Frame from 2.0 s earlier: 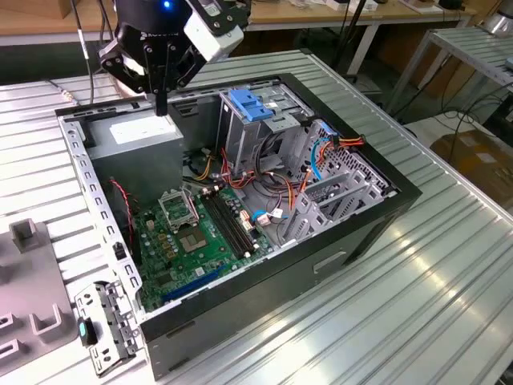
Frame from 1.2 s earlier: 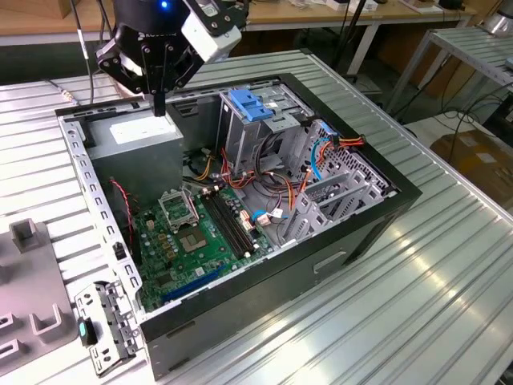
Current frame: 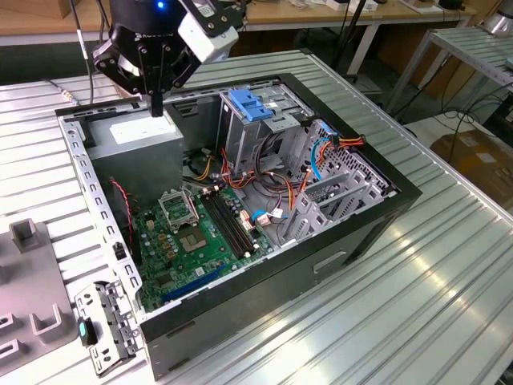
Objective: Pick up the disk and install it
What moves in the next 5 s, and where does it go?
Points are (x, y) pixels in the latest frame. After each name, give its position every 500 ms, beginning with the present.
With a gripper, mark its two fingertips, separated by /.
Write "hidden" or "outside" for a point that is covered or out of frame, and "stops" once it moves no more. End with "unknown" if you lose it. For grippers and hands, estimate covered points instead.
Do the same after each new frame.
gripper: (158, 115)/(158, 115) (155, 116)/(155, 116) (154, 116)/(153, 116) (152, 117)/(152, 117) (151, 117)/(150, 117) (149, 118)/(149, 118) (148, 118)/(147, 118) (146, 119)/(145, 119) (144, 119)/(144, 119) stops

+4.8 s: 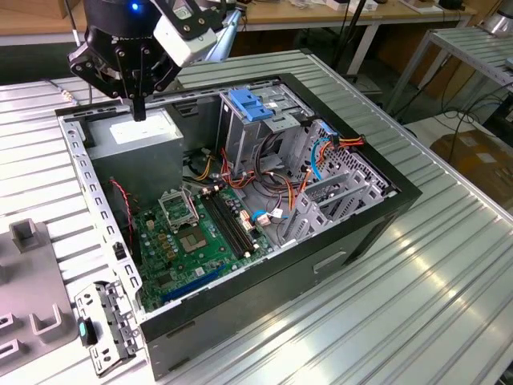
gripper: (142, 120)/(141, 120) (140, 120)/(139, 120) (139, 120)/(138, 120) (137, 121)/(137, 121) (136, 121)/(136, 121) (135, 121)/(134, 122) (133, 122)/(133, 122) (132, 122)/(131, 122) stops

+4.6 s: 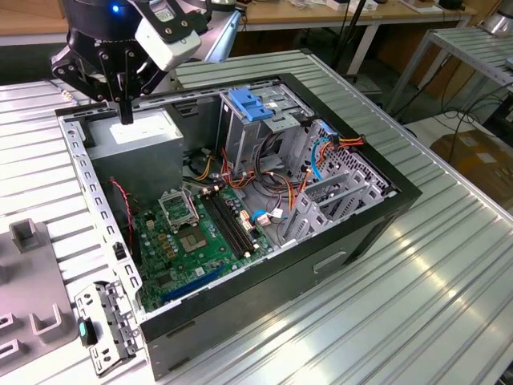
gripper: (129, 123)/(129, 123) (128, 123)/(128, 123) (126, 124)/(126, 124) (125, 124)/(124, 124) (123, 125)/(123, 125) (121, 125)/(121, 125) (119, 126)/(118, 126) (113, 127)/(113, 127) (109, 128)/(109, 128) (106, 129)/(105, 129) (102, 130)/(101, 130)

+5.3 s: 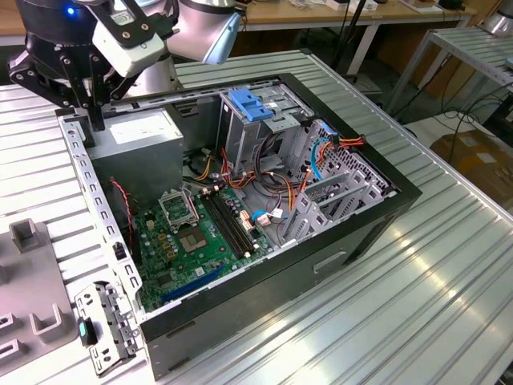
gripper: (100, 130)/(100, 130) (96, 131)/(95, 131) (92, 132)/(92, 132) (89, 133)/(88, 133) (86, 133)/(85, 133) (70, 137)/(70, 137) (55, 140)/(54, 140) (42, 143)/(41, 143) (27, 147)/(27, 147) (7, 152)/(6, 152) outside

